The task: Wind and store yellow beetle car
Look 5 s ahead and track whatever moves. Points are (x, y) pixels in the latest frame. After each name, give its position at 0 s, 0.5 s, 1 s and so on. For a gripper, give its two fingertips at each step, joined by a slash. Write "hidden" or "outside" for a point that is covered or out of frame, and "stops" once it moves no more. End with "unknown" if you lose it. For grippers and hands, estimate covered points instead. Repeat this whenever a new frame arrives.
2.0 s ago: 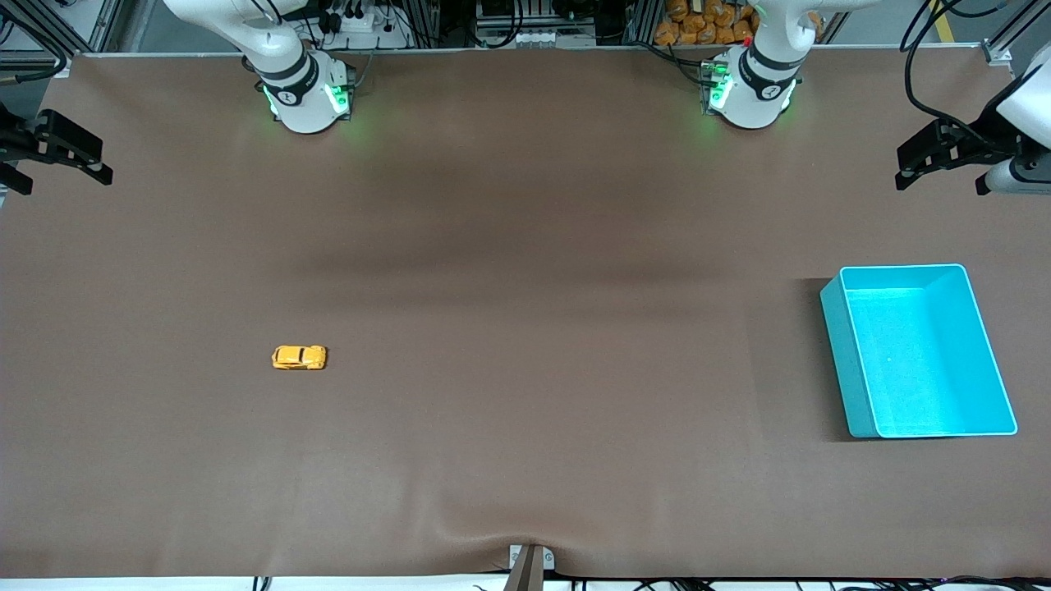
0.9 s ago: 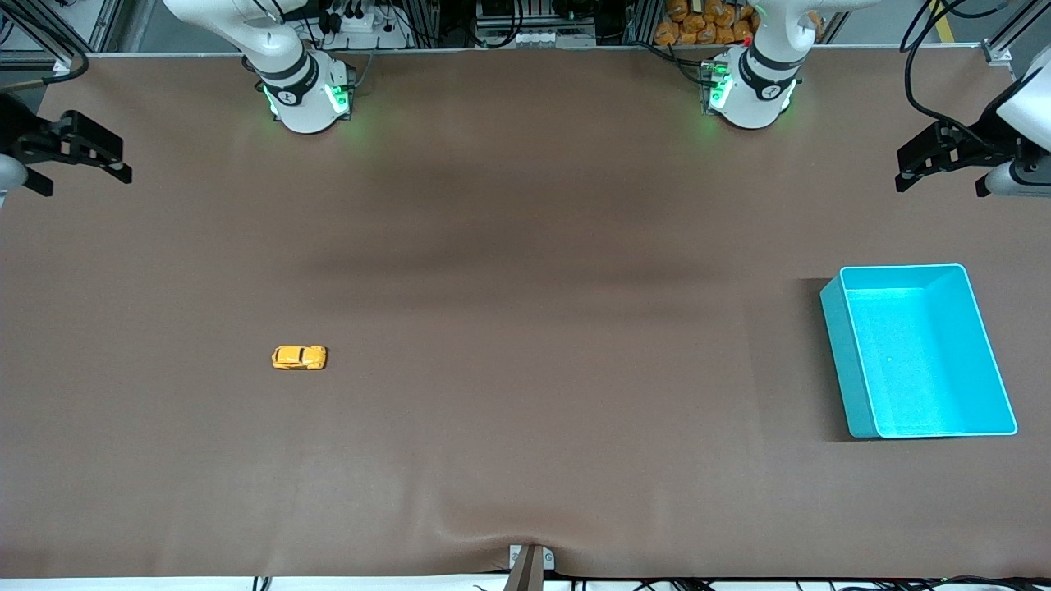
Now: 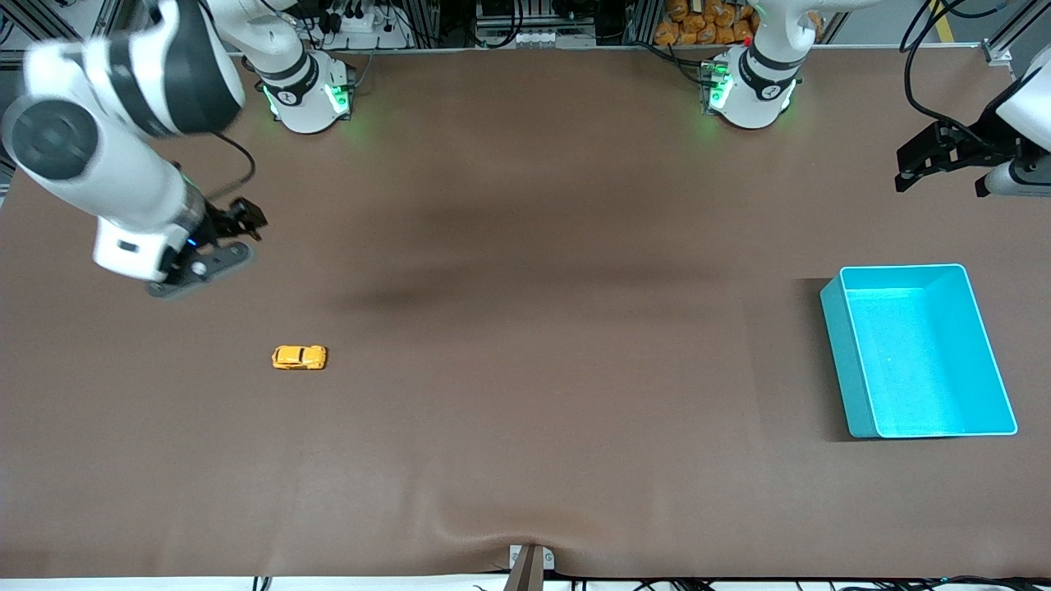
yellow beetle toy car: (299, 356) (299, 356) (299, 356) (299, 356) hidden hidden hidden hidden (255, 358) (230, 358) (206, 358)
robot's right gripper: (200, 262)/(255, 237) (255, 329)/(289, 292) (269, 359)/(285, 319) (283, 369)/(290, 335) (286, 368)/(292, 341) (290, 367)/(294, 348) (285, 367)/(289, 348) (265, 367)/(269, 348) (245, 367)/(249, 348) (219, 366)/(223, 347) (191, 367)/(196, 348)

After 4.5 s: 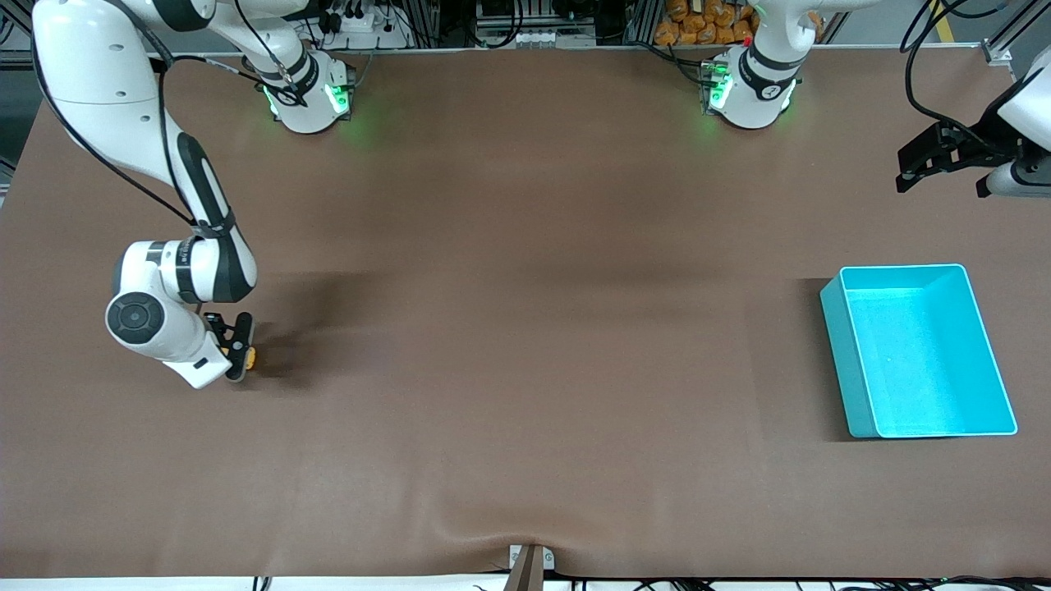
yellow beetle toy car: (228, 358) (204, 358) (181, 359) (158, 360) (184, 361) (318, 358) (494, 352) (588, 343) (683, 334) (768, 325) (768, 325)
robot's left gripper: (901, 187)/(975, 191) (901, 187)/(975, 191) (901, 187)/(975, 191) (901, 187)/(975, 191) (902, 187)/(975, 191) (902, 187)/(975, 191) (902, 187)/(975, 191) (902, 187)/(976, 191) (903, 189)/(976, 192) (905, 190)/(978, 193) (926, 216)/(993, 214)
robot's right gripper: (218, 366)/(222, 347) (189, 367)/(194, 348) (164, 369)/(170, 350) (145, 368)/(151, 350) (119, 386)/(132, 350) (96, 381)/(113, 337) (97, 377)/(114, 335) (97, 378)/(115, 335) (99, 375)/(118, 332) (84, 369)/(110, 325) (39, 360)/(81, 314)

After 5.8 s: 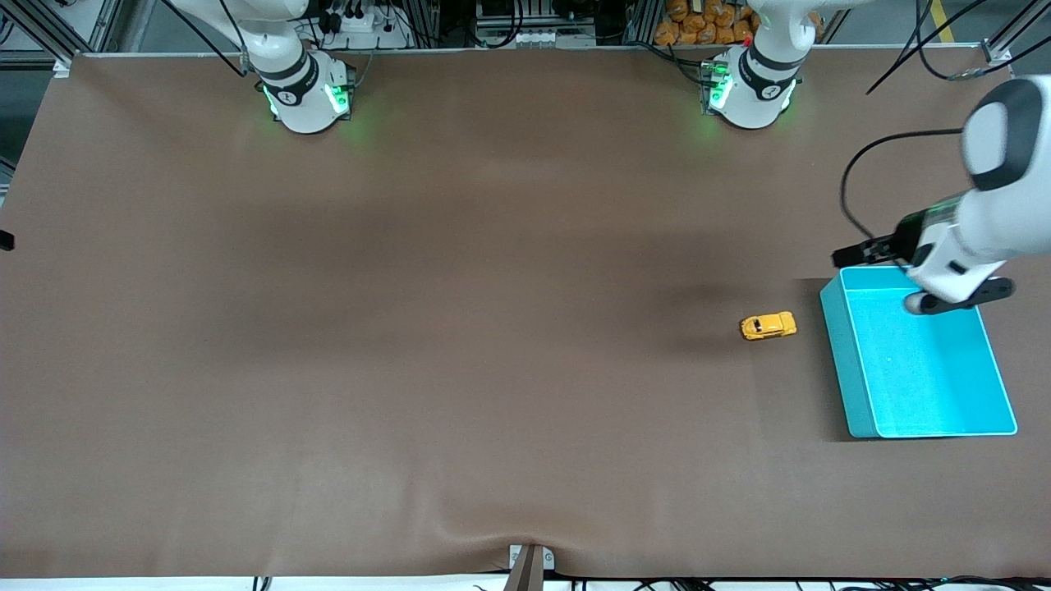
yellow beetle toy car: (768, 325) (768, 325) (768, 325) (768, 325) (768, 325) (772, 323) (779, 328) (787, 325) (864, 332) (911, 343) (910, 345)
robot's left gripper: (837, 260)/(889, 249) (797, 285)/(836, 263) (792, 306)/(812, 270) (785, 327)/(789, 286) (764, 337)/(762, 297) (763, 335)/(760, 314) (769, 339)/(766, 318) (771, 334)/(775, 311) (845, 336)/(858, 315) (890, 342)/(911, 330) (900, 339)/(925, 335)
robot's right gripper: outside/(14, 246) outside outside/(56, 184) (18, 184)/(89, 174) (26, 183)/(98, 172) (37, 177)/(112, 166) (31, 186)/(107, 176) (33, 193)/(109, 182) (44, 197)/(119, 185) stops

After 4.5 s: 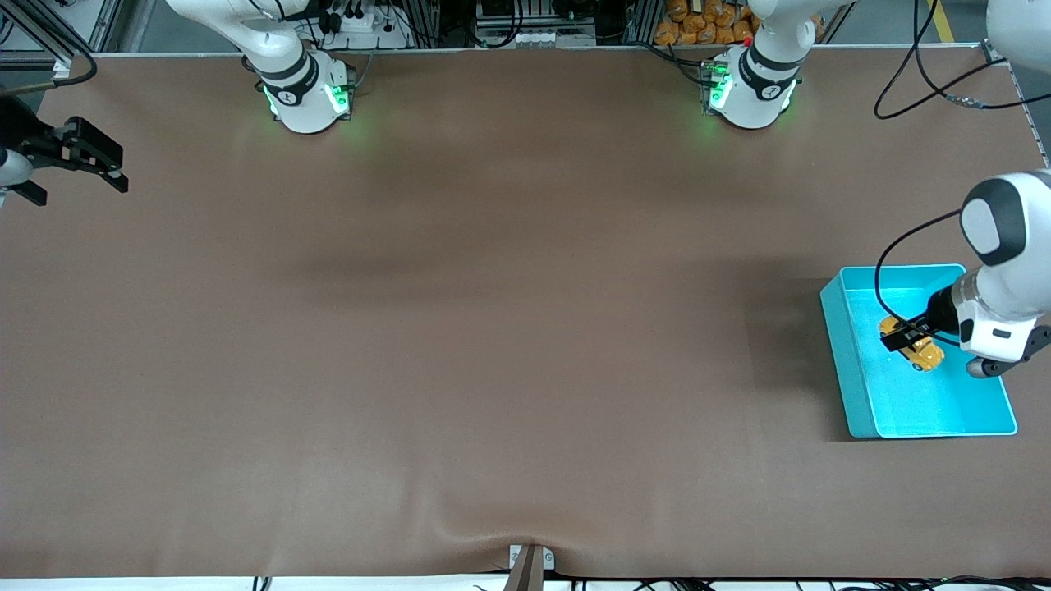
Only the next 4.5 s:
robot's left gripper: (890, 341)/(910, 328) (900, 341)/(923, 336) (892, 336)/(916, 333) (891, 340)/(917, 339) (896, 351)/(946, 353) (917, 308)/(978, 310) (887, 255)/(953, 256) (891, 201)/(960, 204) (905, 182)/(977, 183) (912, 182)/(985, 181)
robot's right gripper: (51, 200)/(125, 188) (49, 195)/(123, 182) (52, 198)/(125, 185) (42, 198)/(117, 186) (21, 195)/(99, 184) (22, 195)/(99, 185) (25, 195)/(102, 184) (18, 194)/(96, 183) (3, 190)/(83, 181) (2, 190)/(82, 181)

